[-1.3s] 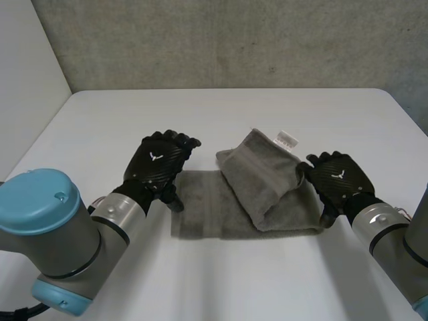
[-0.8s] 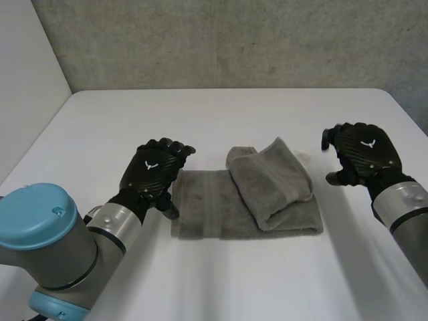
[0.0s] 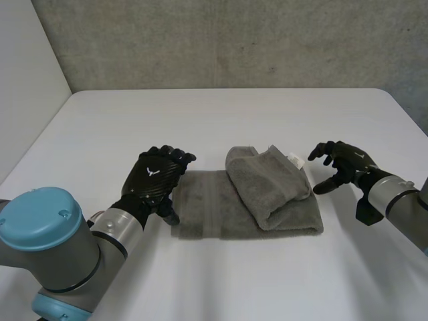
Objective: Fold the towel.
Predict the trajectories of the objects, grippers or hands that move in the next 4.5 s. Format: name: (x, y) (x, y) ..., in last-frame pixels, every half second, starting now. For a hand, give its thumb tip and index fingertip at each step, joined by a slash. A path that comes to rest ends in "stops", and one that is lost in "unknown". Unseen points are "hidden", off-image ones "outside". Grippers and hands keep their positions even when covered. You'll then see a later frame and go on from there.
gray towel: (250, 199) (247, 199) (244, 200) (243, 200) (243, 200) (243, 200) (229, 203) (216, 205) (213, 215) (211, 222)
left black robot hand: (175, 222)/(195, 158) (156, 200)/(167, 134) (136, 178)/(139, 109) (146, 172)/(148, 100) (213, 207)/(231, 136) (207, 202)/(215, 141) (170, 194)/(172, 129) (134, 187)/(128, 118) (161, 220)/(160, 152) (183, 246)/(186, 179)
right black robot hand: (316, 191)/(310, 159) (266, 197)/(252, 162) (217, 202)/(194, 165) (228, 207)/(201, 160) (304, 227)/(280, 168) (320, 229)/(304, 201) (257, 230)/(240, 205) (194, 231)/(177, 209) (225, 239)/(205, 200) (250, 245)/(227, 193)

